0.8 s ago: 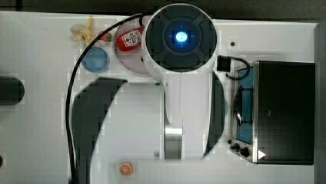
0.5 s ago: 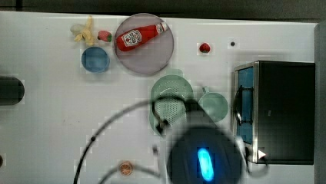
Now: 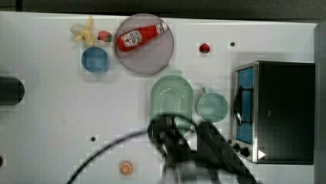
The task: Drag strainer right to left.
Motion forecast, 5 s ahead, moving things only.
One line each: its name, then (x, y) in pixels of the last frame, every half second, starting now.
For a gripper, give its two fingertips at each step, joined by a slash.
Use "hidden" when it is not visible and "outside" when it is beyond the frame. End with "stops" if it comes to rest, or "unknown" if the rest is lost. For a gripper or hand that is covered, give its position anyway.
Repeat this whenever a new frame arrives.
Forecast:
green oval strainer: (172, 105) (172, 105) (172, 105) (172, 105) (170, 107) (162, 106) (149, 103) (124, 105) (109, 104) (96, 102) (79, 100)
gripper: (197, 162)/(170, 127) (177, 133)/(166, 108) (171, 130)/(166, 109) (165, 114)/(162, 93) (161, 126)/(159, 106) (153, 121)/(152, 101) (138, 123)/(137, 103) (111, 122)/(110, 102) (94, 119)/(93, 99) (83, 118)/(83, 98) (68, 117)/(69, 97)

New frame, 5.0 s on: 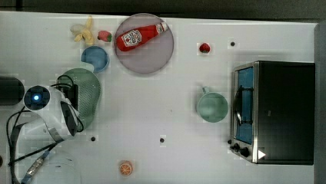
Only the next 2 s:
green oval strainer: (77, 100) (69, 100) stops
gripper: (67, 116)/(67, 96) (61, 117)/(62, 98) (59, 119)/(57, 98) (69, 101)/(58, 75) (187, 85)/(167, 51)

